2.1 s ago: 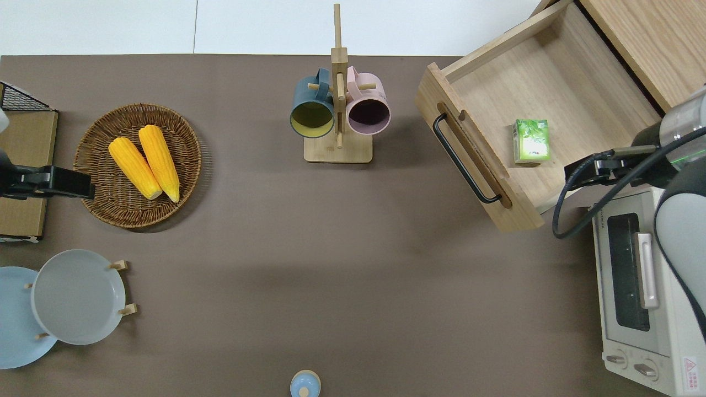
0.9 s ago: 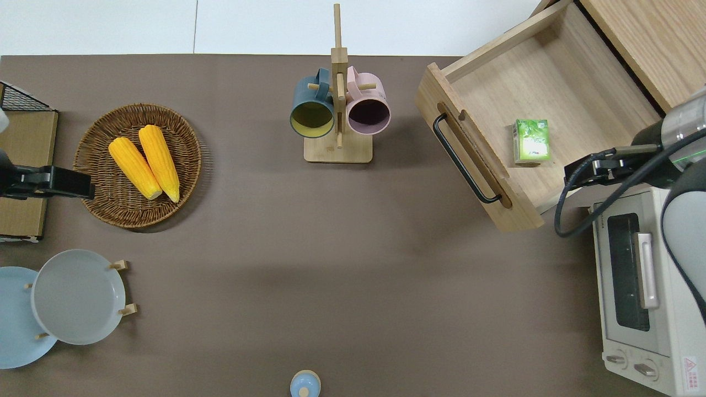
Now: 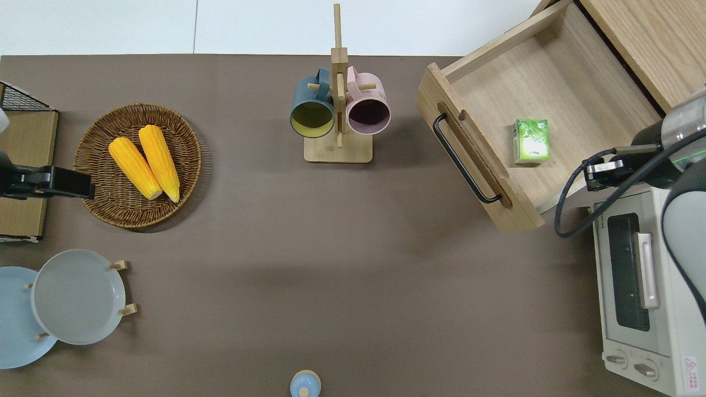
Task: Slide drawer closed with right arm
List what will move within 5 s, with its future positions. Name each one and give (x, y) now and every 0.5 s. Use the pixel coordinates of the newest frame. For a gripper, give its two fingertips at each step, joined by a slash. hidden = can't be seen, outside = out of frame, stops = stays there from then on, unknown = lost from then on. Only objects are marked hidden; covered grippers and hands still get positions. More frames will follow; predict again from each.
wooden drawer with black handle: (543, 115) (543, 115) (543, 115) (543, 115) (543, 115) (543, 115) (543, 115) (543, 115) (543, 114) (550, 110) (579, 94)
right gripper: (596, 170)/(598, 180) (608, 179)/(610, 189) (618, 192)/(619, 201) (560, 191)/(561, 200) (483, 183)/(484, 192) (446, 180)/(449, 187) (437, 174)/(441, 181) (452, 164)/(457, 171) (465, 157)/(470, 163) (480, 148)/(484, 154) (509, 132)/(513, 139)

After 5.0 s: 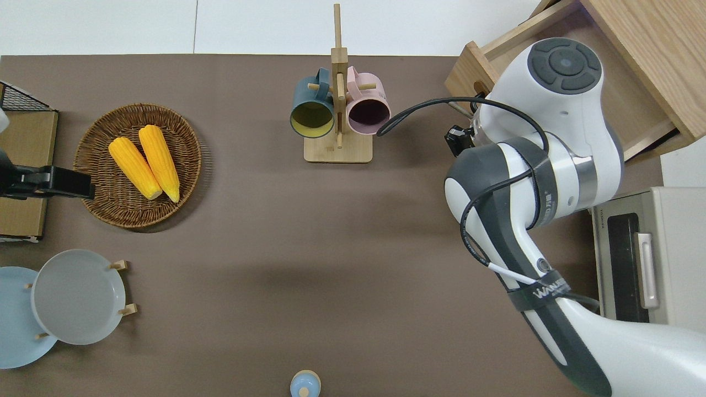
wooden drawer with black handle: (579, 94) (597, 84) (615, 73) (634, 62) (654, 50) (668, 42) stops
right gripper: (509, 132)/(513, 139) (526, 122)/(530, 129) (544, 112)/(549, 118) (563, 101)/(567, 107) (583, 89)/(587, 95) (597, 81)/(601, 88) (600, 80)/(604, 86) (600, 79)/(604, 86) (590, 88)/(595, 95) (576, 101)/(580, 108) (578, 124)/(583, 131)

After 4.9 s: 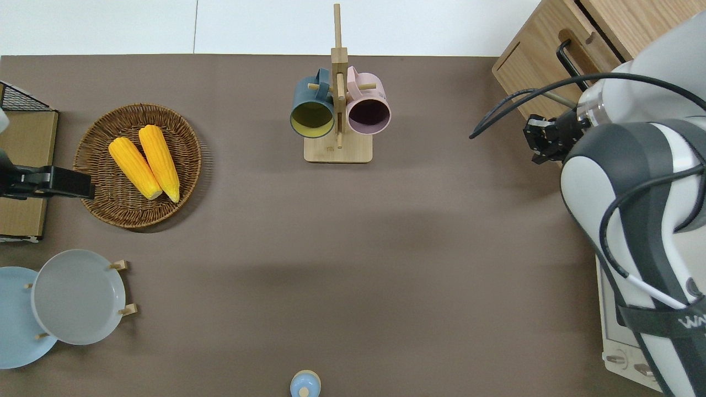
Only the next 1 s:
right gripper: (576, 120)/(580, 127) (594, 151)/(598, 159) (601, 168)/(604, 177)

